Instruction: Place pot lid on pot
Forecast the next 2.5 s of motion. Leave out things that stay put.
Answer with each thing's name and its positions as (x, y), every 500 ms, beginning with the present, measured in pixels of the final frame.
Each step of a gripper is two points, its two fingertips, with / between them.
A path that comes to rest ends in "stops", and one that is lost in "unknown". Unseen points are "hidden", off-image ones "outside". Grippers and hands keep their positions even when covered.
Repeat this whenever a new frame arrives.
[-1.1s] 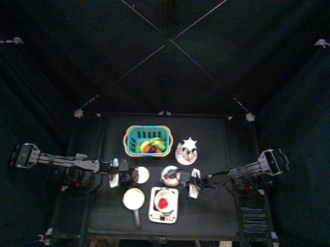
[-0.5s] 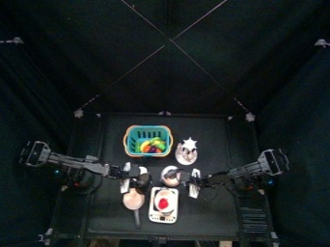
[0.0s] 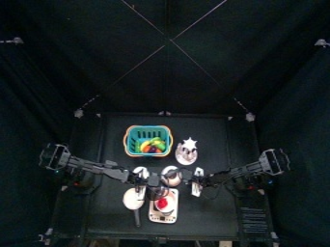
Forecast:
left gripper: (165, 193)/(162, 199) (166, 199)/(163, 204) (167, 204)/(164, 210) (167, 208)/(165, 213) stops

